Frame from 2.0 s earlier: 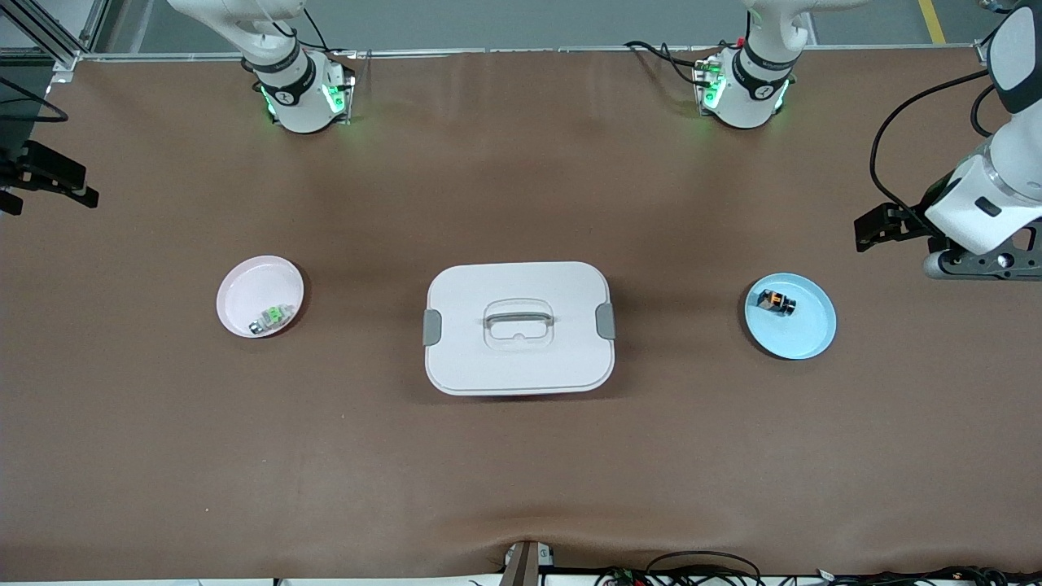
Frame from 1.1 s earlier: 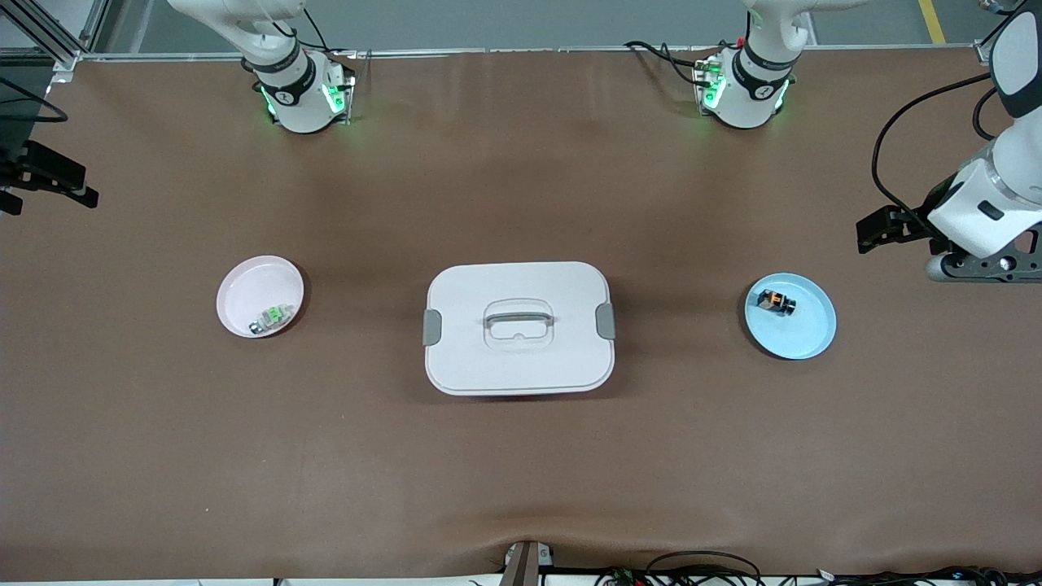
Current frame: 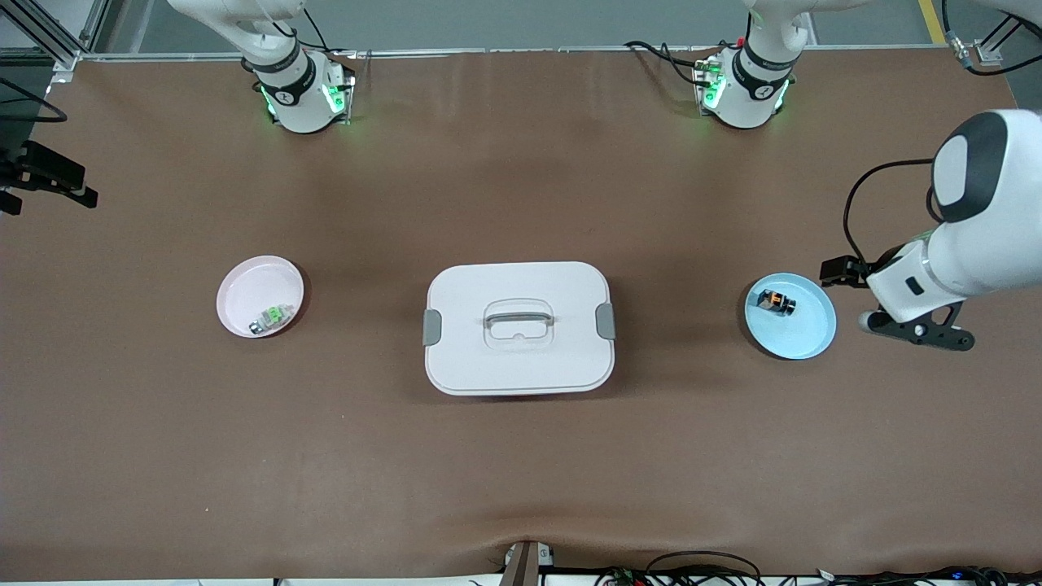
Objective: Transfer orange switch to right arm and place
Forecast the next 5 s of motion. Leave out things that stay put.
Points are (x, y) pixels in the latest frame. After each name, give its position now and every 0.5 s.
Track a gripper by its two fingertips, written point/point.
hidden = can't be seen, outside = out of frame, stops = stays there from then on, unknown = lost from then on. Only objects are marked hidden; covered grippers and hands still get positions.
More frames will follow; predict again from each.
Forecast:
robot's left gripper: (826, 283)/(883, 295) (807, 310)/(857, 328) (781, 312)/(827, 330) (766, 298)/(808, 315) (761, 293)/(802, 308) (757, 294)/(796, 309) (758, 294)/(797, 308) (757, 297)/(796, 311) (760, 300)/(791, 311) stops

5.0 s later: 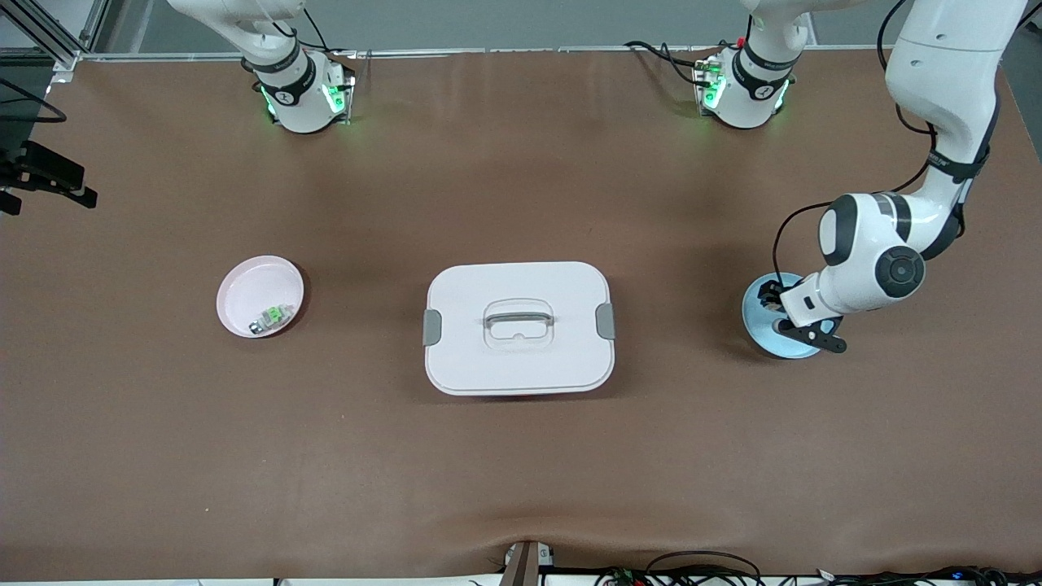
orange and black switch: (777, 300) (788, 294) (791, 288) (748, 278) (703, 267) (650, 261) (569, 267) (501, 250) (454, 238) (435, 232) (433, 230)
robot's left gripper: (765, 300)/(795, 311) (782, 291)/(816, 298) (787, 290)/(822, 286) (751, 282)/(779, 259) (694, 280)/(713, 245) (639, 277)/(651, 235) (561, 287)/(559, 241) (495, 271)/(489, 227) (452, 255)/(446, 214) (433, 250)/(427, 211) (432, 250)/(427, 212)
robot's right gripper: (22, 208)/(92, 201) (22, 208)/(92, 201) (20, 209)/(90, 203) (17, 211)/(88, 204) (18, 211)/(89, 205) (39, 234)/(106, 229) (78, 273)/(141, 264) (174, 265)/(216, 247) (271, 268)/(301, 248) (347, 250)/(373, 232) (399, 246)/(430, 225)

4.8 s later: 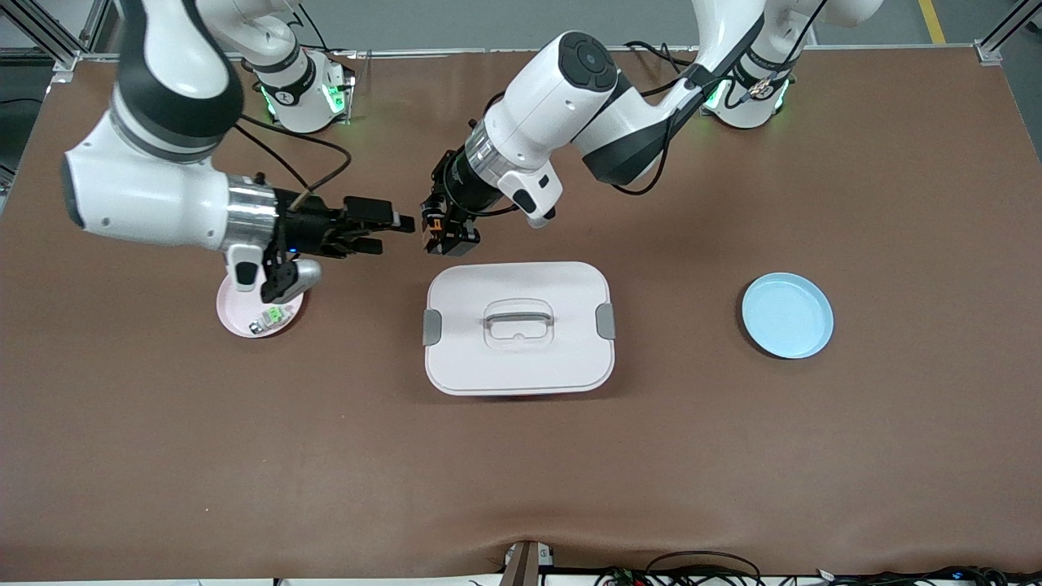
orange and black switch: (433, 230) (433, 230) (433, 230) (433, 230) (432, 230) (382, 246) (326, 265) (267, 282) (233, 295) (231, 309) (227, 312)
robot's left gripper: (432, 250)/(427, 211) (432, 251)/(427, 212) (432, 251)/(426, 212) (432, 251)/(427, 213) (432, 252)/(426, 212) (431, 257)/(425, 206) (437, 271)/(447, 230) (489, 287)/(520, 252) (588, 302)/(633, 271) (710, 343)/(758, 316) (740, 337)/(793, 317)
robot's right gripper: (384, 246)/(413, 225) (409, 243)/(442, 222) (409, 243)/(441, 223) (426, 235)/(444, 223) (429, 233)/(442, 225) (424, 238)/(437, 227) (336, 274)/(350, 258) (253, 293)/(265, 274) (221, 306)/(232, 287) (219, 321)/(228, 302) (214, 325)/(223, 308)

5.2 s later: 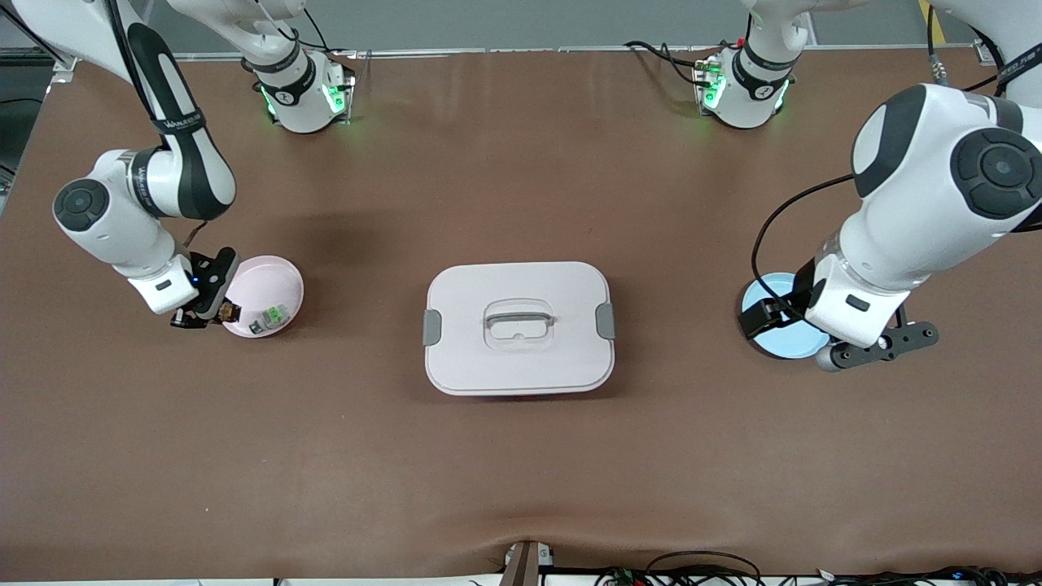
orange and black switch: (225, 311) (238, 304) (246, 299) stops
robot's left gripper: (749, 333)/(805, 318) (780, 323)/(839, 311) (863, 301)/(925, 292) (887, 283)/(951, 275) (906, 278)/(970, 268) (900, 278)/(964, 269) (896, 277)/(962, 267) (895, 274)/(962, 265) (898, 241)/(966, 231) (904, 206)/(975, 201) (903, 192)/(974, 188)
robot's right gripper: (215, 321)/(223, 305) (231, 313)/(239, 297) (240, 309)/(247, 293) (242, 307)/(248, 292) (248, 307)/(255, 293) (239, 310)/(250, 287) (233, 314)/(252, 279) (231, 313)/(250, 276) (216, 302)/(243, 265) (184, 291)/(222, 258) (137, 270)/(184, 241)

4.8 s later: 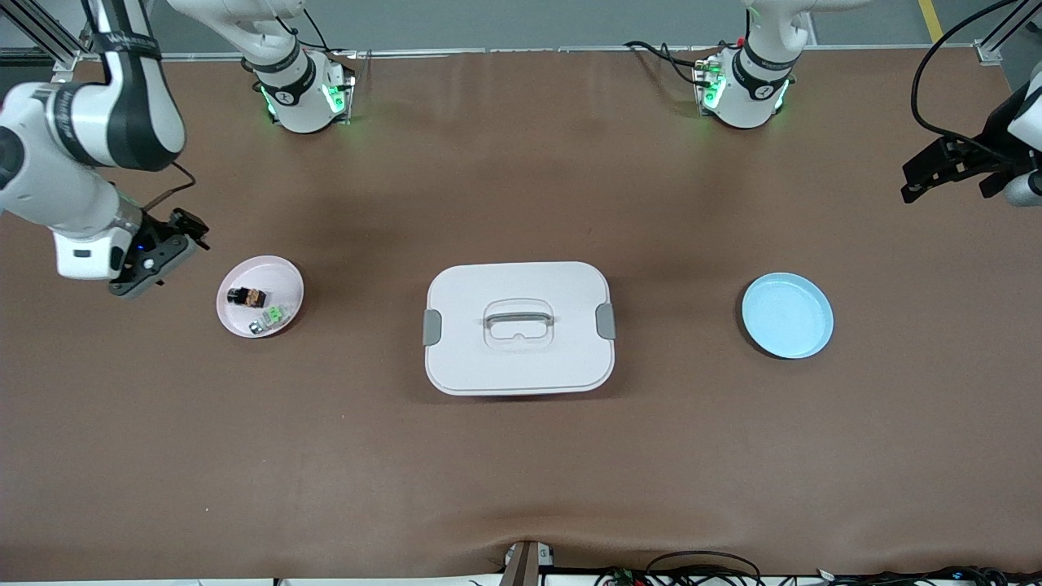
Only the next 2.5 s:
robot's left gripper: (907, 198)/(979, 192) (898, 190)/(968, 187) (891, 190)/(960, 187) stops
robot's right gripper: (160, 279)/(203, 247) (120, 260)/(173, 238) (85, 254)/(146, 239) (52, 247)/(117, 243) (53, 235)/(114, 230) (27, 210)/(93, 201)

